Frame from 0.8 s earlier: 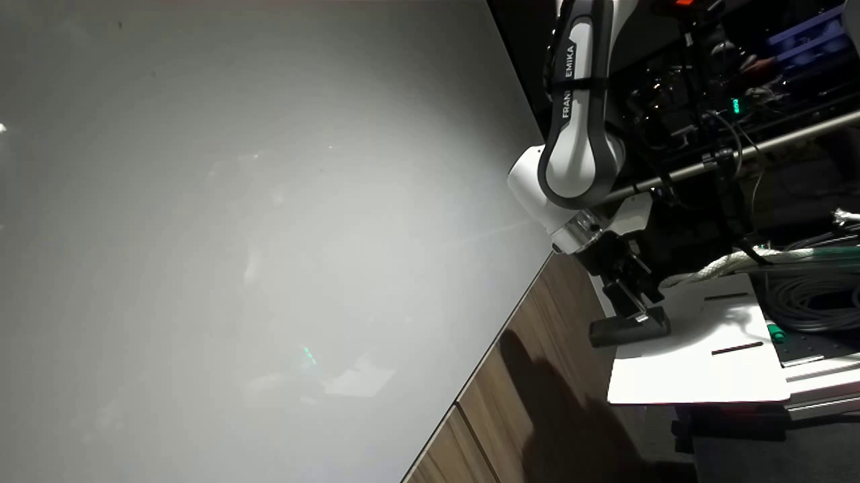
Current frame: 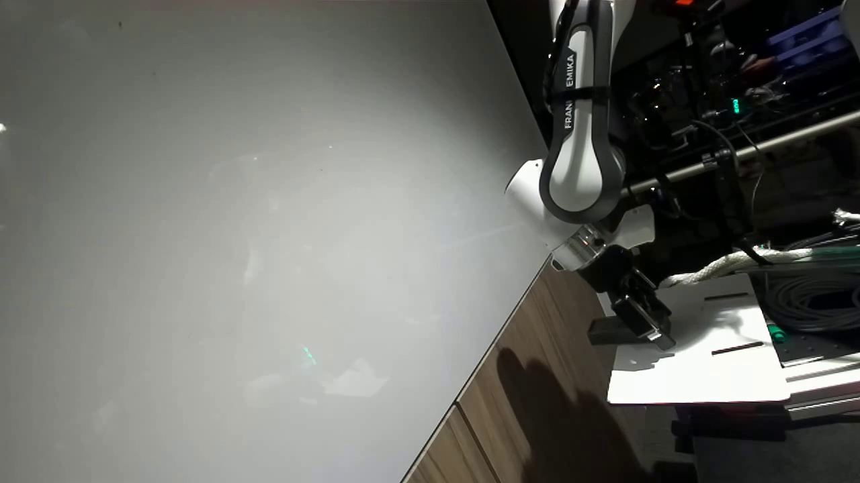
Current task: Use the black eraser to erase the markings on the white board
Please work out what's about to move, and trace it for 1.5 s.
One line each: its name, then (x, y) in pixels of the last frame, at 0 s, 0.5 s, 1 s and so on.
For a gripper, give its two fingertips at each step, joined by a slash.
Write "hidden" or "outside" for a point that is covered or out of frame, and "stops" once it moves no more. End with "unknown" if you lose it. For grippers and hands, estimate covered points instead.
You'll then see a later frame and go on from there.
gripper: (666, 316)/(671, 345) (659, 311)/(663, 339) (626, 278)/(626, 301) (609, 251)/(606, 265)

